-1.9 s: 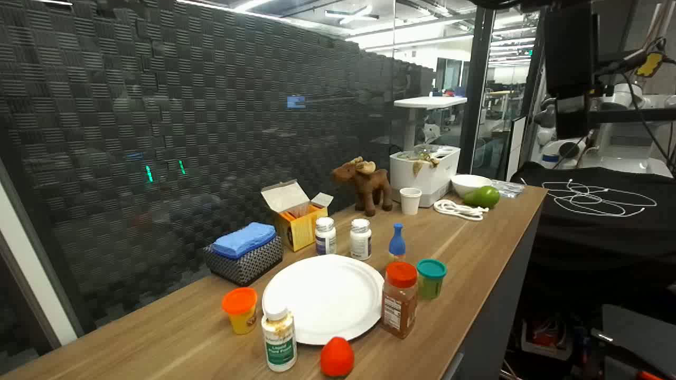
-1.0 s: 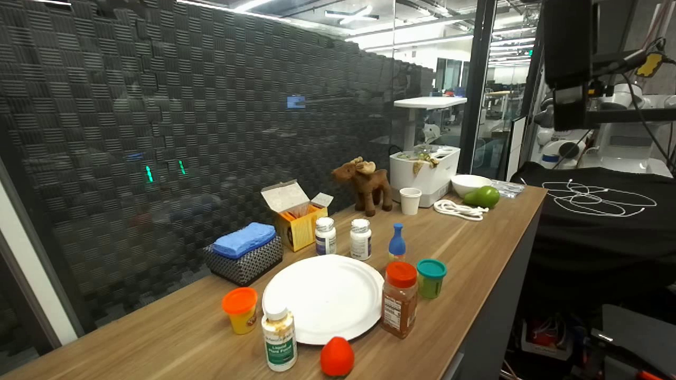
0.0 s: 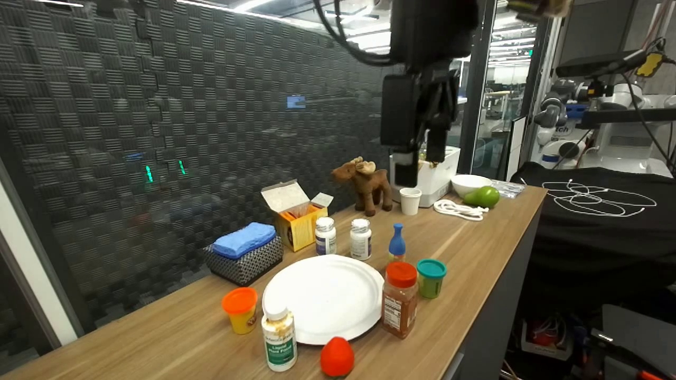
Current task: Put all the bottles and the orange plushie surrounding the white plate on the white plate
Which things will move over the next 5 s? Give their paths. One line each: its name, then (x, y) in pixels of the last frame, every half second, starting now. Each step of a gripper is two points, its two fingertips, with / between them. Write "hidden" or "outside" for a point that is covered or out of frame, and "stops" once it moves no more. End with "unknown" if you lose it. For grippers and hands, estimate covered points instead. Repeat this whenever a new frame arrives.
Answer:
white pill bottle with purple label: (325, 236) (325, 236) (325, 236) (325, 236) (325, 237) (325, 237) (324, 237) (324, 230) (323, 219) (318, 238) (310, 268)
gripper: (433, 161)/(407, 183) (367, 210)/(338, 241) (333, 216)/(302, 241) (322, 206)/(291, 226) (336, 204)/(308, 223) (339, 218)/(311, 238) (332, 221)/(310, 236) (328, 222)/(315, 232) (327, 203)/(312, 212) (342, 227)/(325, 237) (333, 271)/(314, 285)

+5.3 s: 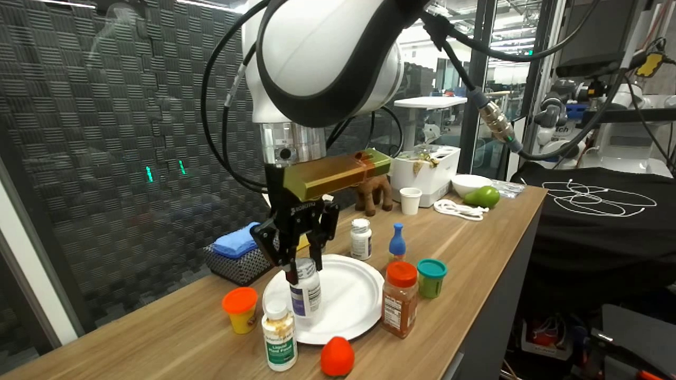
white pill bottle with purple label: (305, 288) (301, 270) stops
gripper: (315, 268)/(294, 280) (309, 252)/(288, 261) (311, 250)/(290, 258) (311, 251)/(291, 259) (319, 231)/(278, 246) (331, 198)/(295, 211) (362, 200)/(332, 219) (379, 203)/(352, 222) (382, 218)/(354, 236) (375, 219)/(346, 235) (365, 225)/(351, 232)

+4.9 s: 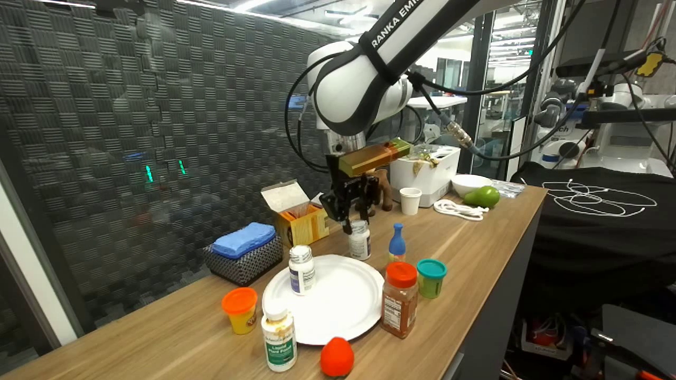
white pill bottle with printed label: (359, 240) (355, 224) (351, 221) (346, 239) (342, 253) (340, 263) (335, 265) (332, 260) (329, 260) stops
gripper: (366, 224)/(349, 233) (363, 214)/(349, 222) (356, 195)/(340, 204) (357, 220)/(340, 231) (346, 235)/(327, 244) (347, 245)/(328, 253) (343, 250)/(323, 257) (341, 242)/(321, 248) (340, 245)/(321, 251) (337, 243)/(316, 250) (348, 225)/(307, 235)

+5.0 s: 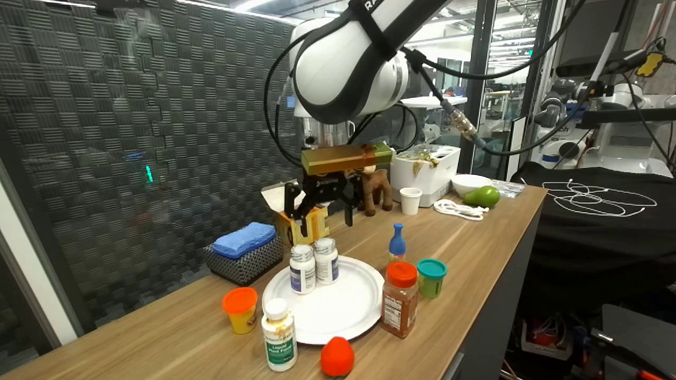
small blue toy bottle: (397, 247) (397, 247) (397, 247) (397, 247) (397, 247) (397, 247) (397, 247) (395, 247) (387, 246) (371, 236) (360, 234)
gripper: (348, 225)/(307, 235) (376, 183)/(335, 190) (411, 187)/(370, 197) (413, 200)/(372, 209) (415, 216)/(374, 223) (419, 223)/(377, 230) (418, 231)/(381, 236) (401, 236)/(389, 238) (394, 236)/(386, 237) (374, 208)/(364, 209) (369, 213)/(359, 214)

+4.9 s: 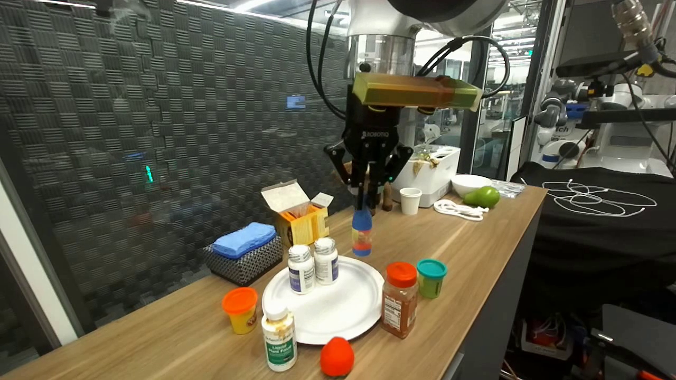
small blue toy bottle: (361, 229) (358, 249) (355, 257) (351, 259) stops
gripper: (370, 207)/(359, 208) (366, 226)/(355, 228) (360, 246)/(350, 248) (355, 246)/(346, 248) (353, 246)/(344, 248) (364, 240)/(336, 245) (361, 220)/(317, 226) (361, 200)/(309, 212) (347, 239)/(282, 272) (307, 288)/(232, 335) (301, 290)/(237, 334)

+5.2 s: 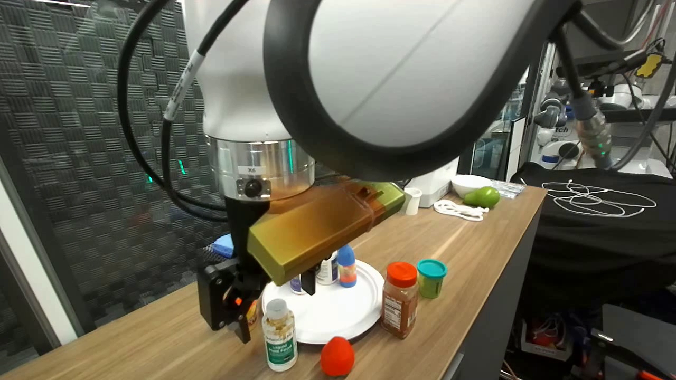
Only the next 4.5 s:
white plant food bottle with green label: (279, 337) (279, 337) (274, 337) (269, 337) (261, 319) (270, 277) (289, 279) (298, 286) stops
gripper: (304, 291)/(244, 333) (303, 303)/(242, 349) (291, 302)/(237, 340) (275, 310)/(252, 325) (266, 293)/(246, 304) (274, 252)/(256, 260) (299, 256)/(283, 264) (304, 265)/(288, 273) (300, 269)/(283, 275) (306, 257)/(267, 269)

